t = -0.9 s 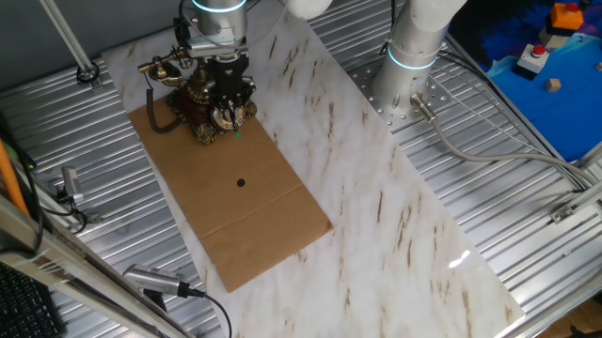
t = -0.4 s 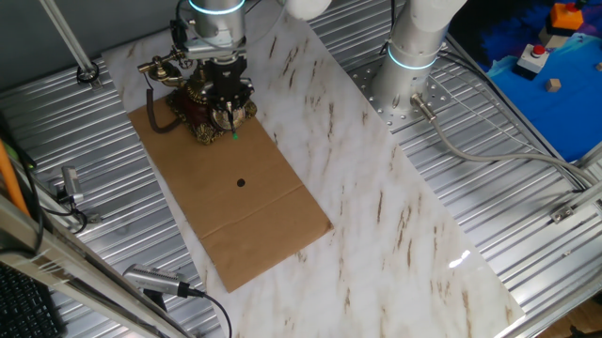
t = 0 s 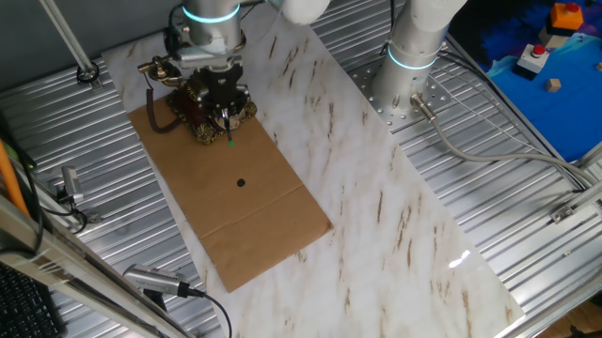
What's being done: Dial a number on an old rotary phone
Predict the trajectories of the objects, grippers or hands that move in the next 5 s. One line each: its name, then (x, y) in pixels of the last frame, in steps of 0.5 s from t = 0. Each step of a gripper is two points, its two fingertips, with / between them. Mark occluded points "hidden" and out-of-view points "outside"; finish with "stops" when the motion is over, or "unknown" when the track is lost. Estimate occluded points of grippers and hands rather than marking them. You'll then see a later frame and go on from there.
black screwdriver with green cap: (228, 128) (224, 146) (221, 165) (223, 183) (221, 186) (218, 190) stops
gripper: (227, 125)/(224, 126) (222, 147)/(219, 148) (221, 163)/(218, 164) (223, 178)/(220, 178) (222, 180)/(219, 180) (218, 185)/(215, 185) stops

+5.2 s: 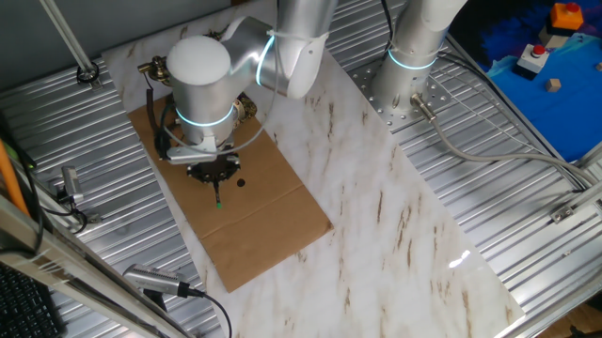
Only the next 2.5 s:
gripper: (217, 185)/(214, 185) (213, 194)/(210, 194) (213, 195)/(210, 196) (220, 187)/(200, 190) (219, 171)/(191, 176) (212, 168)/(198, 170)

